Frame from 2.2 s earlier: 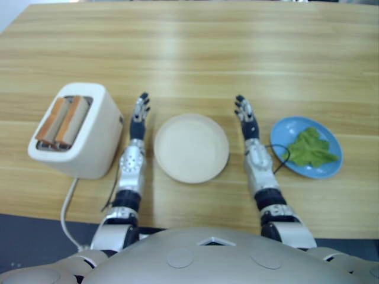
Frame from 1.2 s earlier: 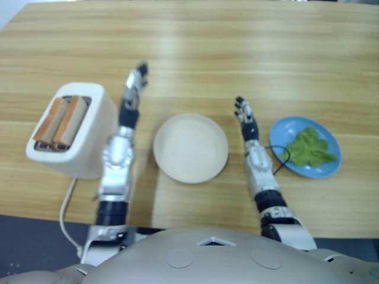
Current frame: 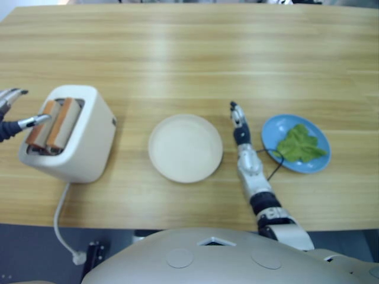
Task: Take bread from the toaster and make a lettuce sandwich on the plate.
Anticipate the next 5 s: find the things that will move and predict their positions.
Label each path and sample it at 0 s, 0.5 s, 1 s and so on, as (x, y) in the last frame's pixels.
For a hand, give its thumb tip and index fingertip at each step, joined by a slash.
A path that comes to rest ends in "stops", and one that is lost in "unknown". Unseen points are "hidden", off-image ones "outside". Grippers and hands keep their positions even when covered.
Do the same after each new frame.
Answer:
slice of white bread: (52, 127) (50, 127) (48, 128) (40, 105) (30, 76) (21, 46) (155, 96) (192, 121) (196, 136) (198, 148) (196, 153)
left robot hand: (50, 117)/(27, 92) (47, 126)/(24, 102) (44, 135)/(21, 112) outside outside outside (169, 88)/(158, 82) (178, 104)/(169, 97) (188, 122)/(181, 115) (190, 130)/(180, 118) (183, 120)/(165, 96)
right robot hand: (235, 114)/(233, 102) (238, 116)/(235, 104) (240, 117)/(238, 105) (240, 117)/(238, 106) (240, 118)/(238, 107) (240, 118)/(238, 108) (241, 117)/(238, 106) (243, 117)/(240, 106) (245, 118)/(242, 107) (246, 118)/(244, 107) (257, 114)/(255, 93)

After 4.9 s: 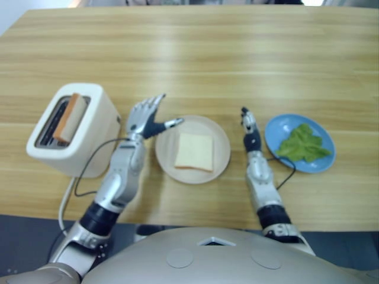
green lettuce leaf: (306, 147) (306, 147) (306, 147) (306, 147) (306, 148) (307, 149) (308, 150) (304, 128) (238, 105) (193, 141) (194, 143)
blue plate: (303, 145) (303, 145) (303, 145) (303, 145) (303, 145) (305, 145) (308, 145) (308, 145) (311, 148) stops
left robot hand: (183, 120)/(165, 95) (181, 121)/(167, 101) (144, 117)/(153, 101) (148, 117)/(158, 101) (149, 117)/(158, 101) (150, 118)/(158, 101) (150, 119)/(158, 102) (150, 119)/(158, 102) (150, 117)/(158, 101) stops
right robot hand: (248, 119)/(244, 108) (296, 96)/(300, 35) (319, 131)/(337, 103) (307, 144)/(321, 118) (300, 157)/(310, 129) (301, 158)/(309, 136) (309, 152)/(313, 141) (307, 134)/(310, 122) (242, 114)/(243, 96) (196, 144)/(194, 133) (197, 145)/(195, 135)

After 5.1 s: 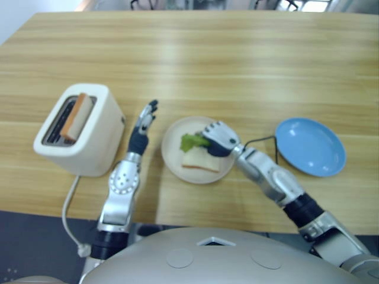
slice of white bread: (201, 152) (200, 155) (199, 158) stops
green lettuce leaf: (196, 142) (197, 146) (198, 150) (200, 153) (206, 153) (208, 149) (199, 138) (194, 169) (199, 160) stops
beige plate: (198, 150) (197, 152) (196, 155) (195, 157) (195, 157) (195, 157) (195, 158) (193, 160) (196, 158) stops
left robot hand: (149, 116)/(156, 101) (149, 117)/(156, 102) (148, 118)/(155, 103) (148, 118)/(155, 104) (148, 118)/(155, 104) (149, 119)/(155, 105) (149, 119)/(156, 105) (150, 120)/(156, 106) (150, 121)/(155, 106) (127, 108)/(131, 74) (91, 103)/(88, 51)
right robot hand: (200, 143)/(198, 133) (198, 152)/(196, 134) (196, 160)/(194, 134) (197, 162)/(193, 133) (205, 143)/(197, 124) (204, 136)/(195, 117) (195, 125)/(188, 106) (192, 157)/(184, 139) (215, 158)/(211, 122) (241, 132)/(240, 96) (247, 136)/(250, 107)

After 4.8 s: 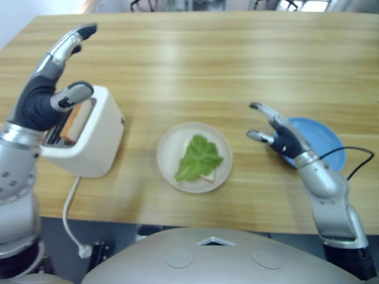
slice of white bread: (72, 124) (72, 124) (70, 122) (67, 118) (75, 115) (131, 112) (188, 110) (197, 124) (197, 136) (204, 154) (207, 143)
left robot hand: (91, 88)/(96, 27) (91, 124)/(76, 87) (83, 132)/(64, 107) (70, 120)/(57, 102) (69, 111)/(62, 98) (118, 107)/(112, 99) (166, 104)/(163, 101) (181, 112)/(177, 108) (189, 118)/(188, 110) (201, 133)/(202, 125) (203, 123)/(204, 117)
right robot hand: (248, 134)/(250, 105) (245, 139)/(249, 110) (245, 141)/(250, 113) (246, 142)/(252, 114) (247, 142)/(253, 114) (247, 141)/(254, 113) (248, 139)/(254, 112) (244, 140)/(251, 112) (243, 140)/(250, 112) (243, 142)/(248, 112) (237, 150)/(239, 118)

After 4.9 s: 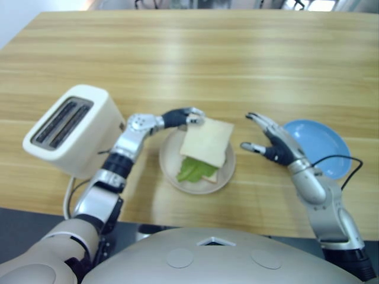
slice of white bread: (198, 160) (198, 160) (198, 160) (198, 160) (197, 161) (200, 161) (201, 161) (201, 161) (199, 146) (204, 100) (205, 98)
slice of white bread: (207, 141) (205, 152) (204, 155) (201, 154) (199, 155) (203, 154) (205, 154) (205, 154) (203, 140) (208, 93) (209, 91)
green lettuce leaf: (200, 159) (200, 160) (200, 161) (198, 160) (196, 161) (200, 161) (201, 160) (201, 160) (198, 146) (203, 99) (204, 97)
beige plate: (196, 158) (196, 158) (196, 158) (195, 157) (194, 158) (197, 158) (198, 158) (198, 158) (196, 143) (204, 97) (205, 95)
left robot hand: (203, 121)/(204, 115) (203, 133)/(203, 125) (201, 137)/(201, 129) (198, 136)/(197, 128) (187, 92)/(190, 71) (170, 105)/(173, 78) (146, 160)/(159, 139) (152, 195)/(163, 182) (176, 182)/(178, 175) (192, 142)/(192, 132) (187, 139)/(190, 130)
right robot hand: (241, 146)/(246, 115) (219, 170)/(214, 131) (203, 193)/(195, 151) (197, 199)/(189, 160) (197, 202)/(188, 164) (210, 182)/(202, 139) (240, 207)/(224, 168) (230, 221)/(216, 192) (208, 198)/(201, 173) (211, 148)/(211, 126) (219, 144)/(216, 131)

